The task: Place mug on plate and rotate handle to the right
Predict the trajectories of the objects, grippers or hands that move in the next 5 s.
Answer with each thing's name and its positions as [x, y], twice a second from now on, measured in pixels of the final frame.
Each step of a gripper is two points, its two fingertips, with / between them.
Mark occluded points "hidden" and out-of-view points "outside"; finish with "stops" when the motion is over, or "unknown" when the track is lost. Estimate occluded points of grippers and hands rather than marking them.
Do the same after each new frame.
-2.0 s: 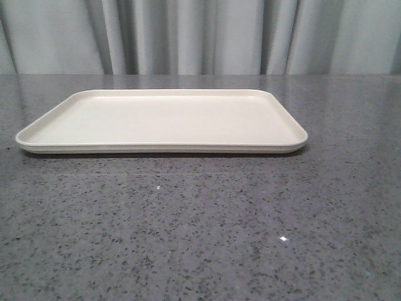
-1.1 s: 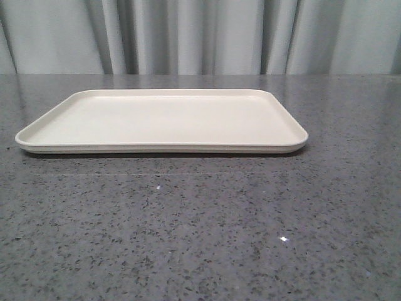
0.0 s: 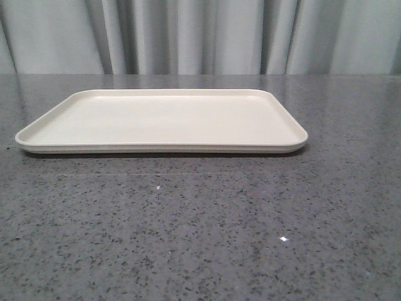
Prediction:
white smiley mug with black handle: hidden hidden hidden hidden [13, 6] [105, 6] [159, 59] [165, 83] [168, 88] stops
left gripper: outside outside outside outside outside outside [133, 26]/[125, 26] [142, 51]/[133, 51] [145, 57]/[136, 58] [146, 59]/[136, 59] [151, 56]/[130, 58]

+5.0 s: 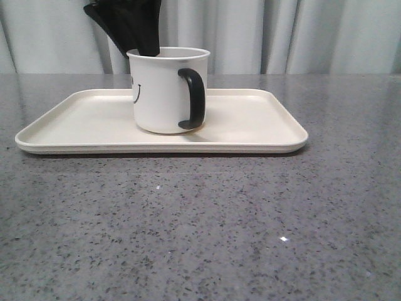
right gripper: outside outside outside outside outside outside outside outside [183, 51]/[217, 46] [182, 66]/[214, 61] [188, 74]/[209, 70]

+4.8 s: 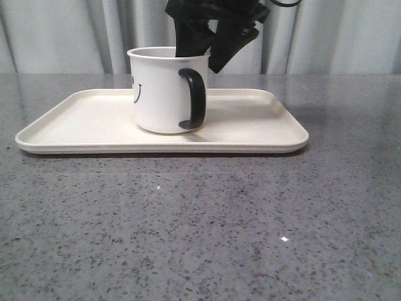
white smiley mug with black handle: [169, 90] [182, 91] [186, 23] [184, 9] [173, 49] [168, 56] [172, 78] [171, 86] [170, 90] stops
right gripper: [183, 75]/[214, 70] [195, 72]/[203, 70] [184, 4]/[193, 1] outside [169, 27]/[177, 26] [162, 35]/[170, 34] [166, 58]/[174, 56] [166, 66]/[174, 65] [165, 71]/[173, 70] stops

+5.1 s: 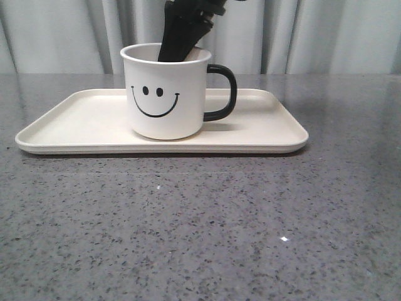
right gripper: [165, 71]/[173, 70] [164, 71]/[172, 70] [162, 71]/[175, 68] [160, 31]/[172, 24] outside outside outside outside outside outside outside

